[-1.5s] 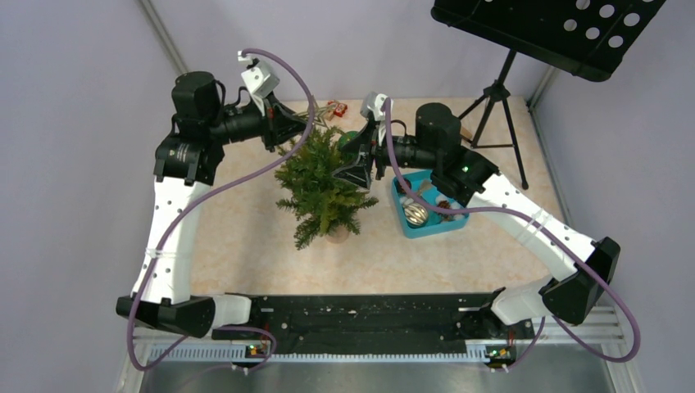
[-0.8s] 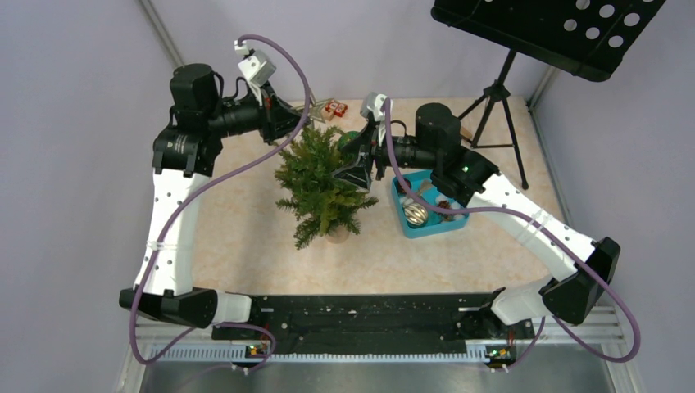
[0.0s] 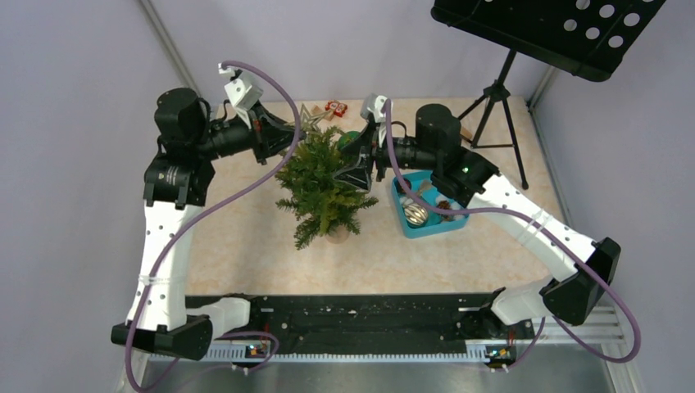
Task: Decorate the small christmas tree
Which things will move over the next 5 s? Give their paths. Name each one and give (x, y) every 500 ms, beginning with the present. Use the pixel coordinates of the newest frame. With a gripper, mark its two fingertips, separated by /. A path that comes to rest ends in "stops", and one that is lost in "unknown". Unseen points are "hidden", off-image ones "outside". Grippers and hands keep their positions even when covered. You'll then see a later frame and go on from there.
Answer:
gold star tree topper: (311, 118) (310, 119) (310, 120) (309, 120) (307, 121) (306, 121) (307, 125) (307, 128) stops
robot's left gripper: (305, 131)/(305, 131) (309, 131)/(309, 131) (306, 128)/(306, 128) (306, 131)/(306, 131) (304, 131)/(304, 131) (306, 131)/(306, 131) (307, 136)/(307, 136) (308, 139)/(308, 139) (309, 141)/(309, 141) (309, 143)/(309, 143) (307, 144)/(312, 152)

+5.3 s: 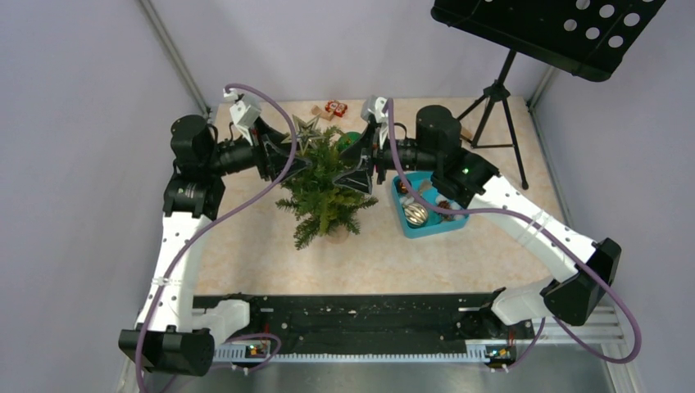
gold Merry Christmas sign: (420, 200) (420, 200) (420, 200) (420, 200) (420, 200) (424, 196) (433, 166) (432, 125) (414, 110) (396, 115) (375, 147)
robot's left gripper: (303, 144)/(311, 159) (284, 150)/(301, 170) (254, 171)/(280, 178) (233, 192)/(259, 187) (233, 190)/(257, 185) (232, 188)/(256, 183) (236, 177)/(261, 177) (251, 156)/(272, 164) (299, 139)/(311, 163) (354, 122)/(361, 152) (335, 118)/(346, 151)
robot's right gripper: (333, 180)/(339, 159) (345, 154)/(357, 129) (430, 125)/(453, 127) (435, 202)/(447, 203) (435, 214)/(447, 213) (440, 214)/(440, 214) (442, 171)/(442, 171) (438, 138)/(438, 138) (416, 135)/(416, 135) (400, 125)/(400, 125) (390, 146)/(390, 146)

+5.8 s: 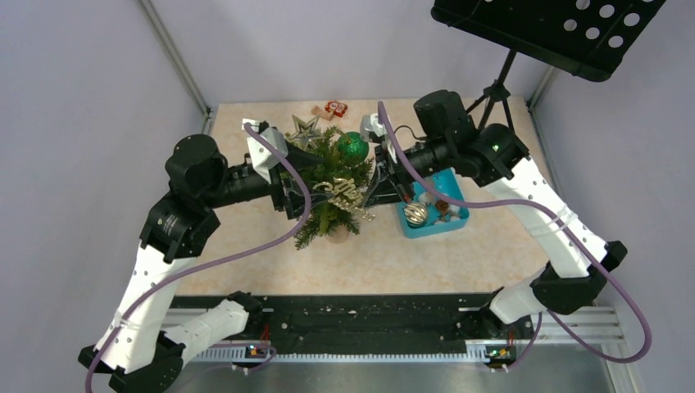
gold Merry Christmas sign: (343, 196) (345, 197) (343, 194) (340, 192) (338, 187) (336, 183) (339, 181) (338, 189) (338, 197) stops
robot's left gripper: (323, 160)/(334, 192) (327, 170)/(334, 202) (329, 175)/(334, 197) (332, 187)/(332, 187) (330, 183)/(330, 183) (311, 188)/(311, 188) (315, 178)/(315, 178) (322, 188)/(322, 188) (324, 197)/(324, 197) stops
robot's right gripper: (363, 205)/(363, 205) (367, 203)/(367, 203) (360, 207)/(360, 207) (360, 201)/(360, 201) (364, 207)/(364, 174) (368, 212)/(374, 186) (361, 193)/(371, 173) (366, 194)/(374, 177) (357, 185)/(361, 178) (358, 194)/(364, 183) (356, 198)/(359, 190)

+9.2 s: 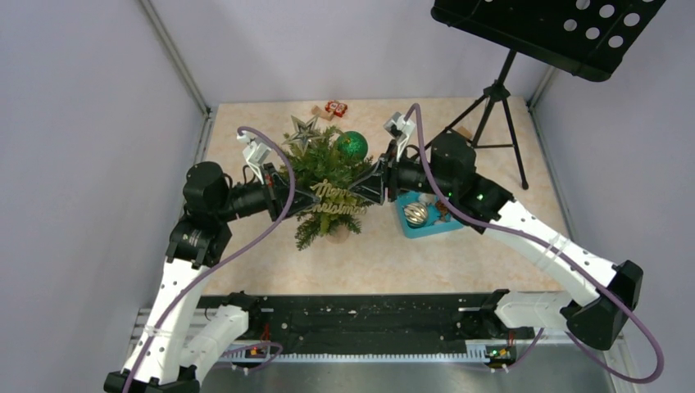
small brown pine cone: (442, 204) (442, 204) (442, 204) (442, 204) (442, 204) (442, 204) (442, 204) (442, 204) (442, 203) (436, 192) (421, 165)
robot's left gripper: (318, 196)/(319, 197) (314, 196)/(321, 204) (293, 191)/(306, 206) (229, 184)/(252, 181) (233, 202)/(255, 196) (239, 198)/(261, 192) (239, 197)/(261, 191) (235, 197)/(257, 191) (235, 197)/(257, 191) (236, 195)/(258, 190) (240, 193)/(261, 188)
robot's right gripper: (350, 187)/(356, 179) (352, 185)/(361, 174) (383, 152)/(404, 144) (422, 178)/(446, 181) (435, 191)/(457, 194) (448, 205)/(463, 208) (439, 205)/(452, 208) (437, 205)/(450, 207) (438, 202)/(447, 203) (442, 194)/(450, 194) (428, 166)/(436, 165)

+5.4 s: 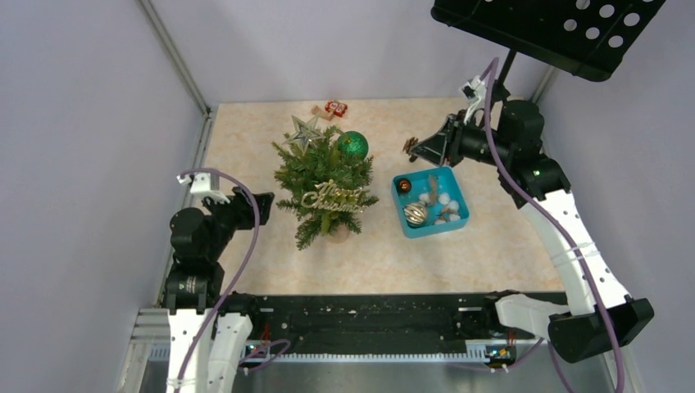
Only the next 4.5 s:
small brown pine cone: (410, 145) (382, 143) (367, 147) (364, 150) (364, 150) (364, 150) (363, 154) (364, 164) (392, 224) (400, 282)
robot's right gripper: (412, 148)/(417, 146) (376, 148)/(378, 145) (368, 151)/(371, 149) (367, 153)/(370, 152) (368, 152)/(371, 151) (368, 152)/(371, 151) (368, 155)/(372, 154) (367, 157)/(373, 154) (369, 156)/(372, 155) (395, 173)/(402, 173)

